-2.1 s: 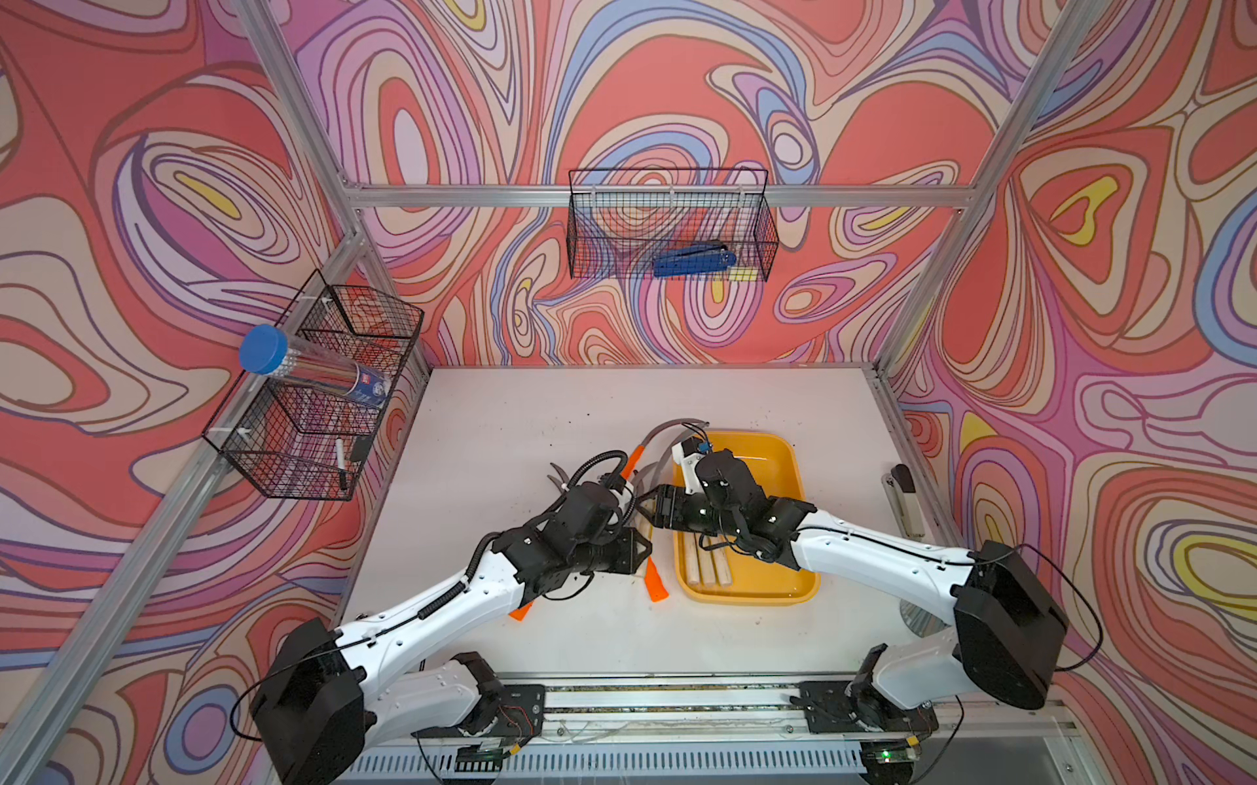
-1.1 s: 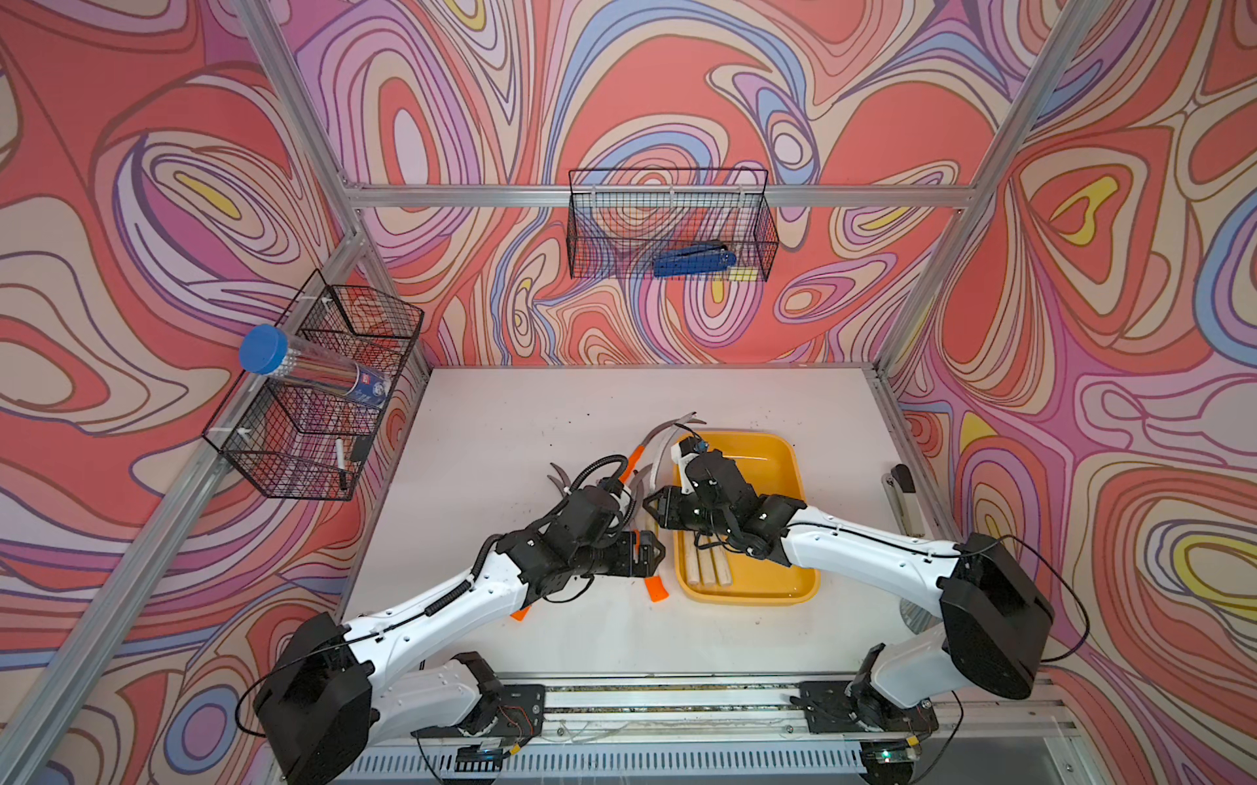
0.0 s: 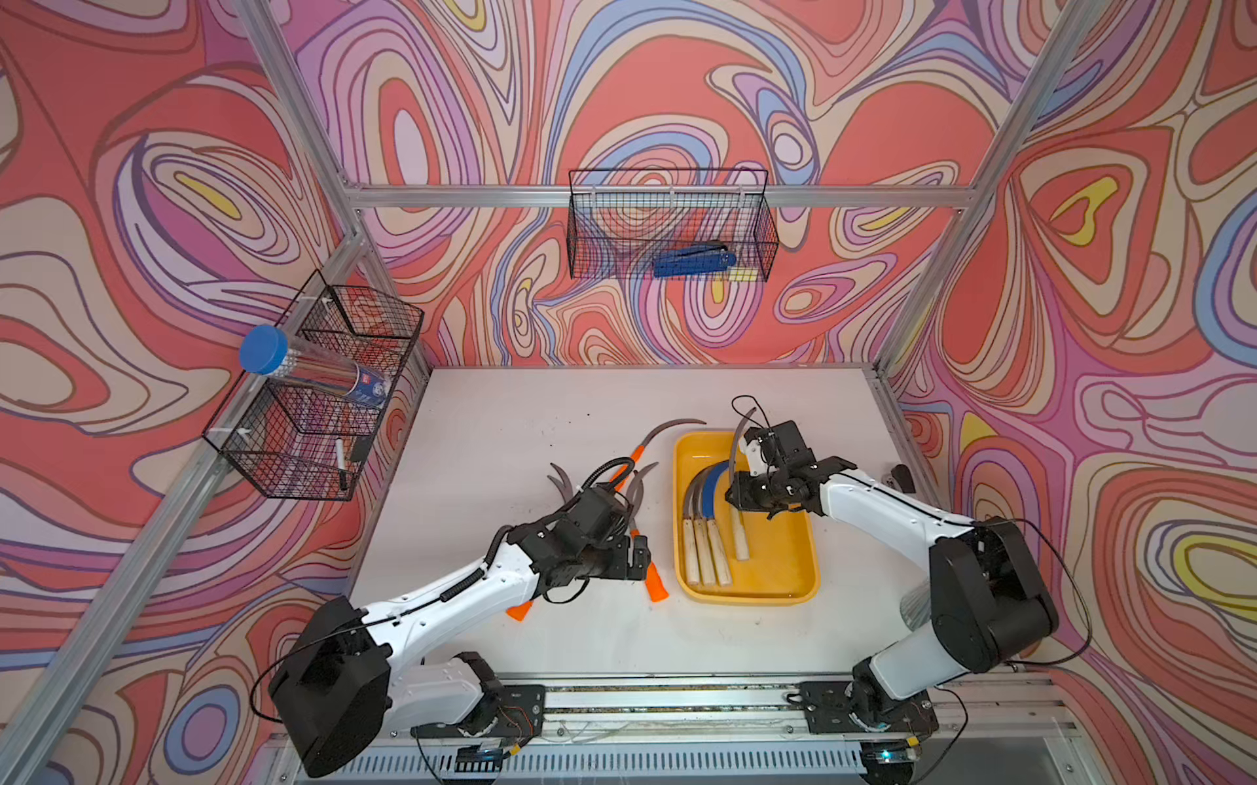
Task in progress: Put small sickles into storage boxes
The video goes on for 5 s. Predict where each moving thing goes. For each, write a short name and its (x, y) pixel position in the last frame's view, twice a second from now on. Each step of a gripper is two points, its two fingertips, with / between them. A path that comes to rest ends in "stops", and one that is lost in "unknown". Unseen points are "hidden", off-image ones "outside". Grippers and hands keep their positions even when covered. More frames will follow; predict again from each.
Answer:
robot's left gripper: (601, 556)/(649, 558) (617, 556)/(663, 559) (615, 553)/(661, 558) (606, 532)/(655, 541) (602, 504)/(650, 517) (610, 478)/(650, 498) (597, 472)/(627, 485) (599, 480)/(623, 490) (601, 479)/(617, 486) (601, 480)/(614, 484) (597, 491)/(610, 493)

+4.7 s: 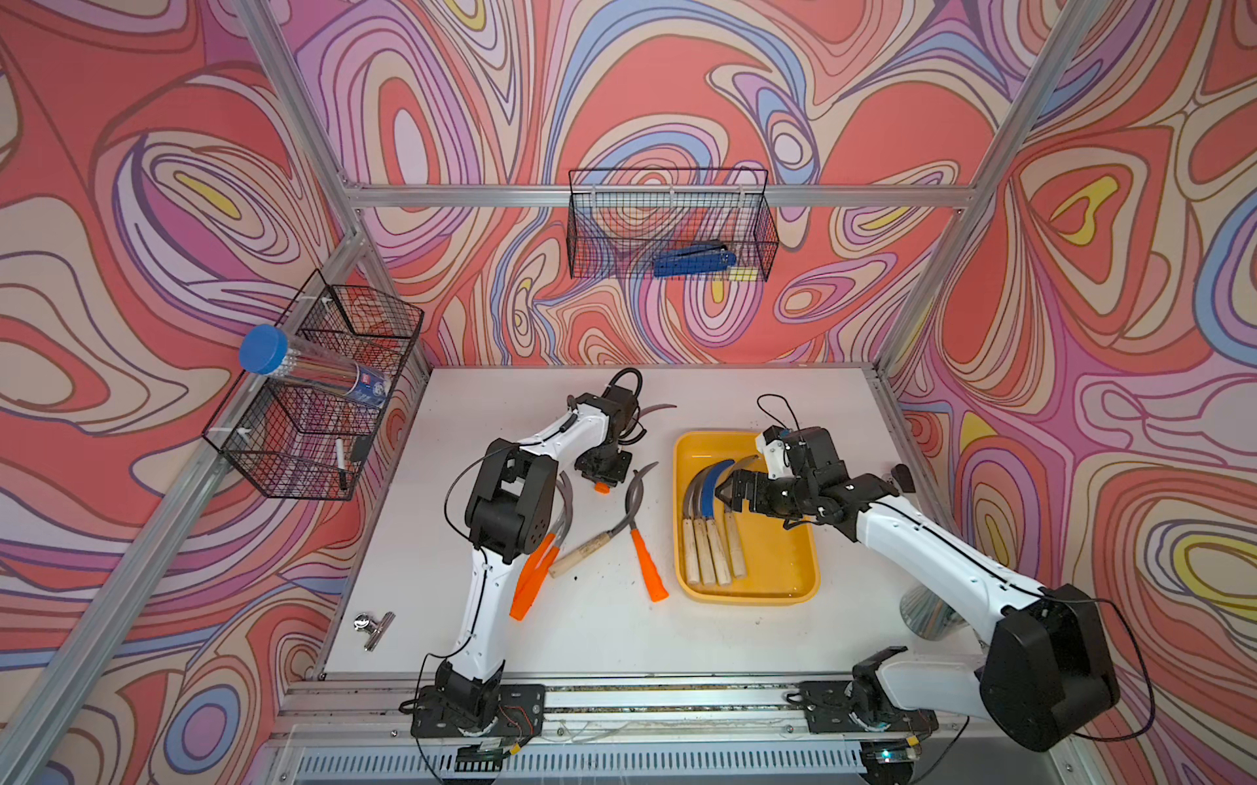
orange-handled sickle: (631, 442) (624, 448) (628, 441) (632, 439) (639, 450) (646, 460) (662, 463) (697, 467) (721, 493) (734, 514) (730, 521)
robot's left gripper: (601, 481)/(613, 485) (596, 493)/(609, 495) (603, 499)/(616, 500) (609, 511)/(623, 511) (619, 520)/(633, 520) (626, 532)/(640, 532) (606, 528)/(652, 531) (598, 525)/(645, 531) (600, 521)/(648, 527) (600, 508)/(647, 514) (611, 520)/(656, 527)
robot's right gripper: (717, 492)/(756, 500) (708, 492)/(746, 500) (670, 490)/(707, 497) (653, 469)/(686, 480) (623, 461)/(652, 471) (625, 467)/(631, 469) (628, 466)/(633, 467) (674, 458)/(679, 459) (712, 485)/(717, 486) (717, 498)/(723, 498) (713, 503)/(727, 504)

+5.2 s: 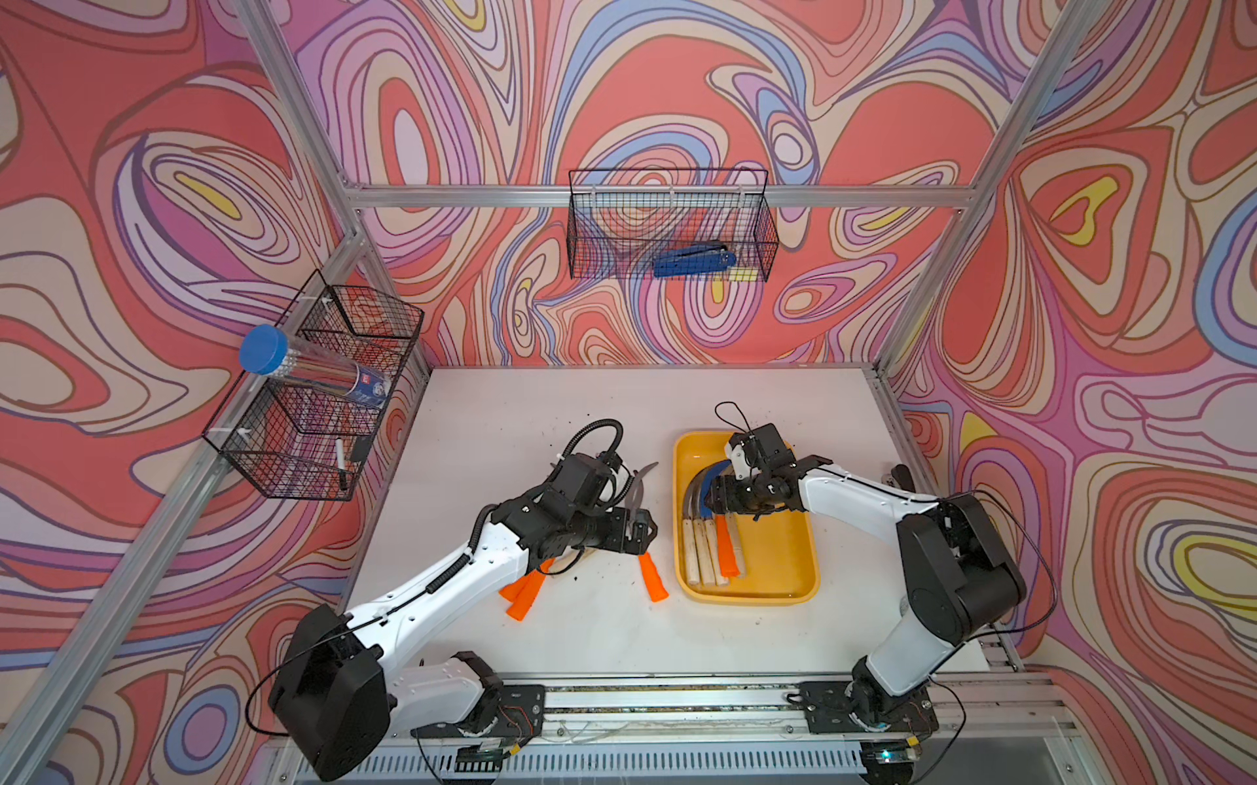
wooden-handled sickle: (603, 534) (603, 534) (603, 534) (603, 534) (605, 543) (609, 554) (607, 555) (601, 550) (616, 533) (614, 534) (628, 526)
robot's left gripper: (611, 524)/(656, 532) (588, 530)/(636, 540) (581, 532)/(628, 539) (579, 535)/(625, 541) (592, 554)/(634, 561) (595, 580)/(622, 584) (595, 586)/(616, 590) (598, 581)/(607, 583) (613, 572)/(622, 574) (612, 562)/(621, 563) (626, 553)/(635, 554)
robot's right gripper: (706, 501)/(736, 503) (701, 484)/(740, 487) (703, 488)/(741, 493) (702, 490)/(740, 495) (703, 489)/(740, 495) (702, 488)/(740, 494) (702, 488)/(740, 494) (702, 488)/(740, 494) (703, 487)/(740, 492) (701, 486)/(738, 493) (661, 496)/(694, 502)

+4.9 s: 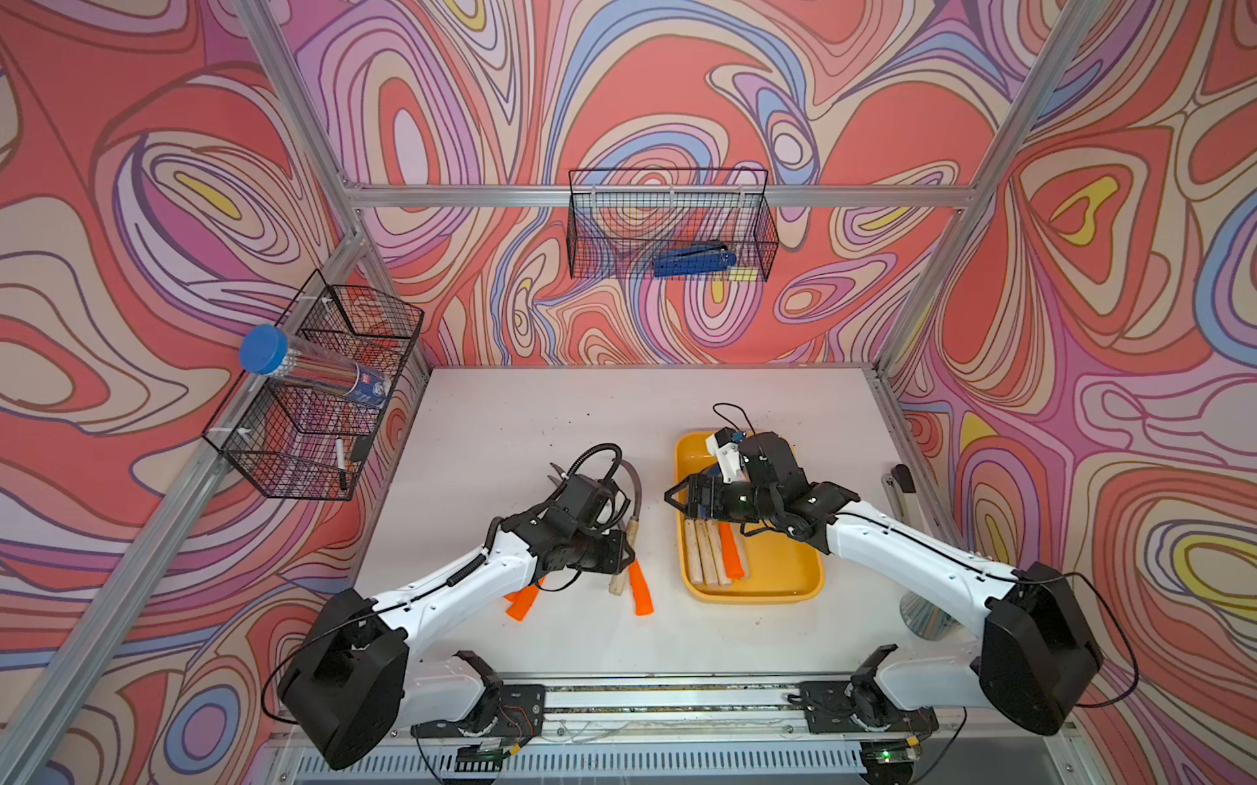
wooden-handled sickle: (626, 528) (640, 510) (648, 504) (676, 500) (703, 497) (731, 493) (742, 507) (749, 514) (752, 518) stops
robot's left gripper: (623, 556)/(633, 557) (641, 538)/(650, 537) (650, 533)/(658, 531) (634, 537)/(667, 532) (614, 536)/(657, 533) (603, 532)/(648, 526) (624, 540)/(667, 537) (640, 540)/(681, 541) (637, 541)/(681, 545) (612, 543)/(659, 544) (601, 561)/(647, 570)
robot's right gripper: (667, 496)/(700, 501) (648, 495)/(674, 503) (642, 501)/(657, 506) (643, 500)/(650, 502) (668, 490)/(677, 491) (725, 496)/(733, 497) (742, 508)/(750, 510) (742, 516)/(752, 518) (731, 506)/(765, 514) (728, 496)/(761, 505) (727, 494)/(758, 503)

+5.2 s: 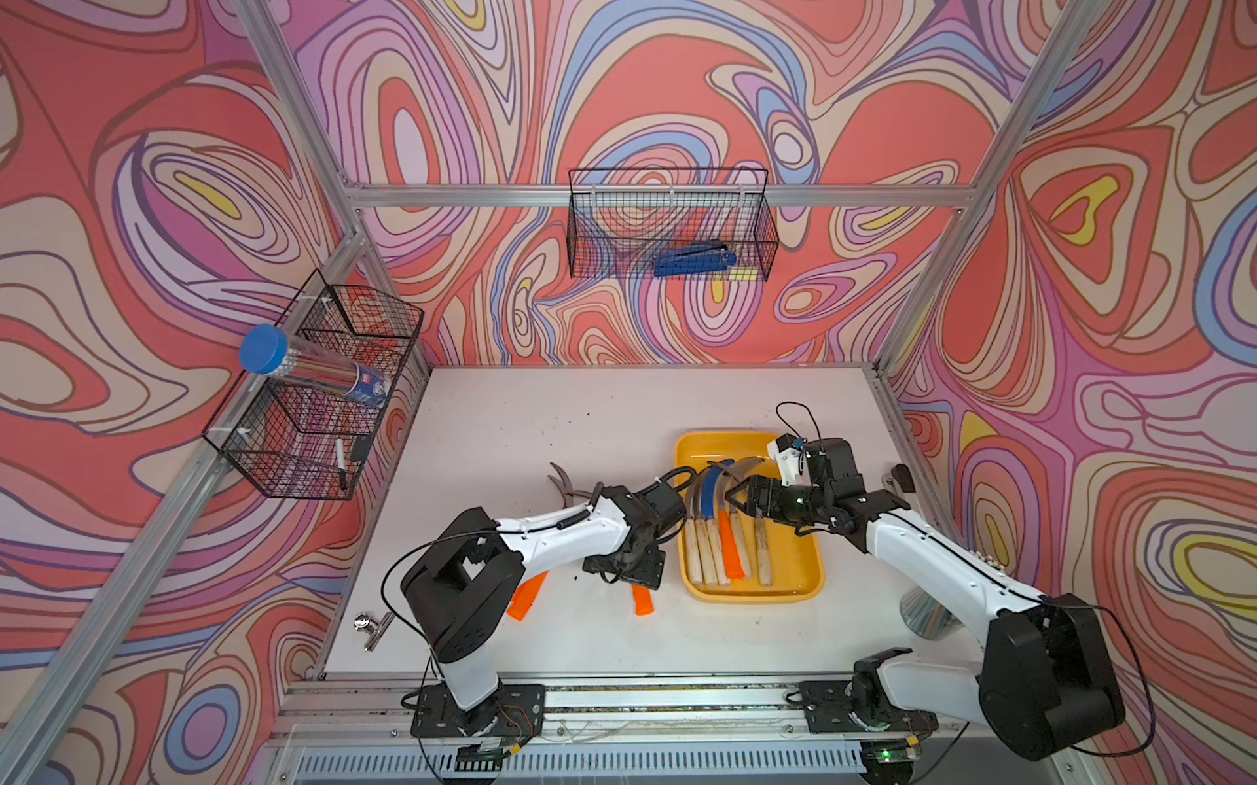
orange-handled sickle: (632, 551) (620, 551) (607, 551) (606, 551) (604, 551) (605, 547) (607, 544) (607, 544) (614, 534) stops
robot's left gripper: (602, 567)/(646, 579) (580, 588)/(623, 600) (584, 598)/(610, 604) (594, 600)/(606, 603) (591, 600)/(605, 603) (594, 588)/(608, 591) (596, 579)/(610, 582) (596, 589)/(610, 593) (595, 586)/(618, 591) (611, 573)/(616, 574) (598, 577)/(620, 583)
robot's right gripper: (727, 496)/(758, 505) (723, 504)/(753, 512) (701, 525)/(732, 528) (703, 523)/(735, 527) (702, 524)/(734, 529) (699, 521)/(730, 528) (682, 524)/(713, 531) stops

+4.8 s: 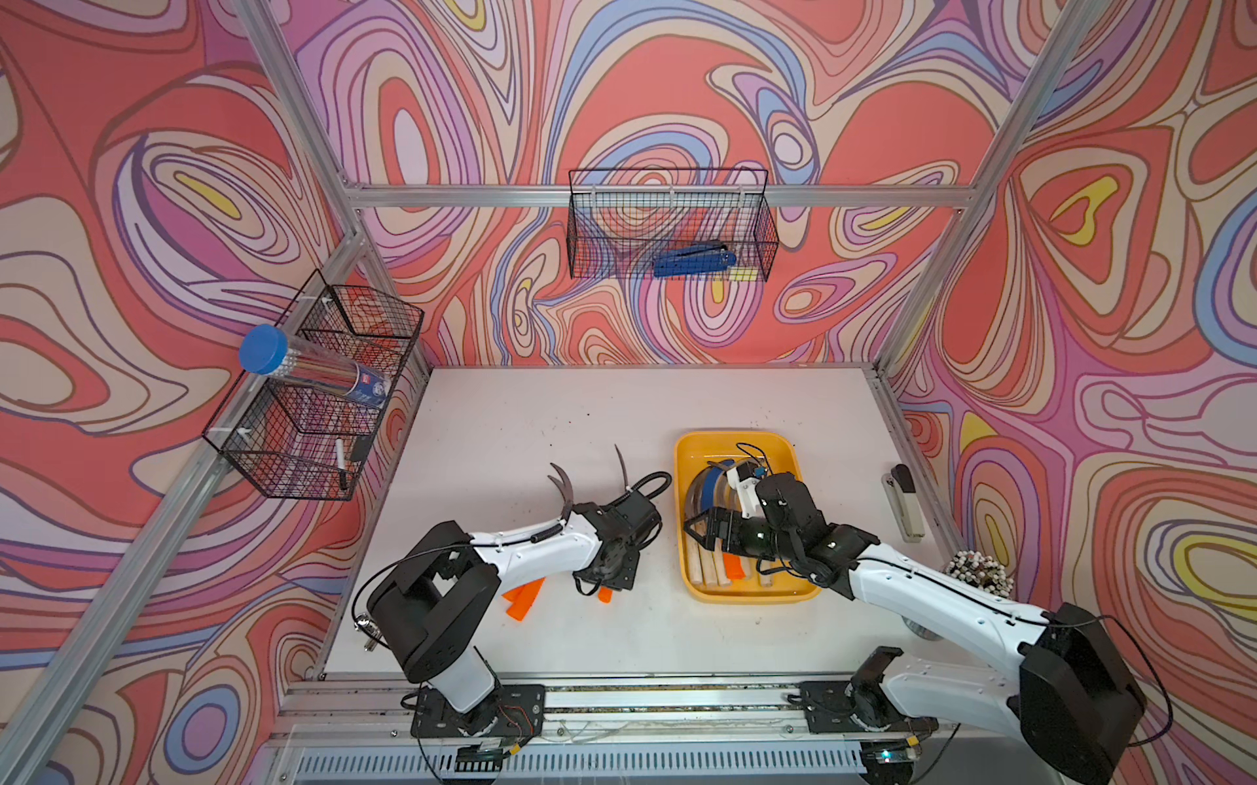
robot's right gripper: (685, 526)/(717, 532) (686, 527)/(718, 534) (689, 532)/(721, 538) (690, 531)/(723, 536) (691, 531)/(724, 537) (684, 532)/(716, 539) (675, 530)/(705, 540) (654, 516)/(681, 530) (621, 504)/(646, 519) (604, 512)/(618, 523) (596, 513)/(599, 516)

